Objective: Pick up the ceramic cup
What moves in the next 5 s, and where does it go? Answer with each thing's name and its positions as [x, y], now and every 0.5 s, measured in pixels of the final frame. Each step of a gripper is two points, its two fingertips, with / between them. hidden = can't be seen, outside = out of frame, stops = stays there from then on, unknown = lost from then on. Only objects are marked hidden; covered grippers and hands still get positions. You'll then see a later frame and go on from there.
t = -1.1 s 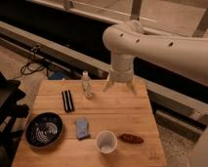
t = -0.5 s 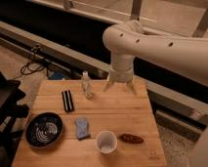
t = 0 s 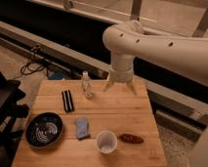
robot's right gripper: [108, 92]/[136, 95] [108, 92]/[136, 95] [108, 92]/[136, 94] [107, 90]/[135, 92] [107, 89]/[134, 91] [106, 88]/[134, 90] [105, 87]/[133, 88] [104, 86]/[132, 88] [103, 86]/[131, 87] [101, 86]/[129, 87] [99, 86]/[127, 88]

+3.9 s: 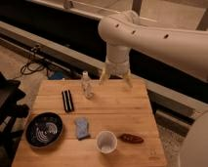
robot's right gripper: [104, 86]/[131, 87] [102, 86]/[130, 87] [100, 86]/[128, 88] [100, 89]/[128, 90] [107, 105]/[136, 109] [107, 115]/[137, 120] [107, 119]/[137, 123] [106, 121]/[136, 124] [104, 124]/[135, 126] [102, 129]/[133, 129] [104, 136]/[127, 135]

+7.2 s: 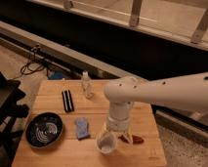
white cup: [106, 142] [106, 142] [106, 142] [107, 142] [108, 142] [110, 141] [110, 138] [109, 132] [105, 128] [103, 125] [101, 122]
robot's right gripper: [103, 141]/[131, 143] [100, 142]/[128, 143] [103, 142]/[130, 143] [111, 143]/[137, 148] [111, 148]/[133, 152] [114, 146]/[124, 148] [118, 140]/[120, 140] [119, 134]/[121, 134] [115, 130]/[117, 130] [114, 127]/[115, 128] [112, 124]/[114, 125]

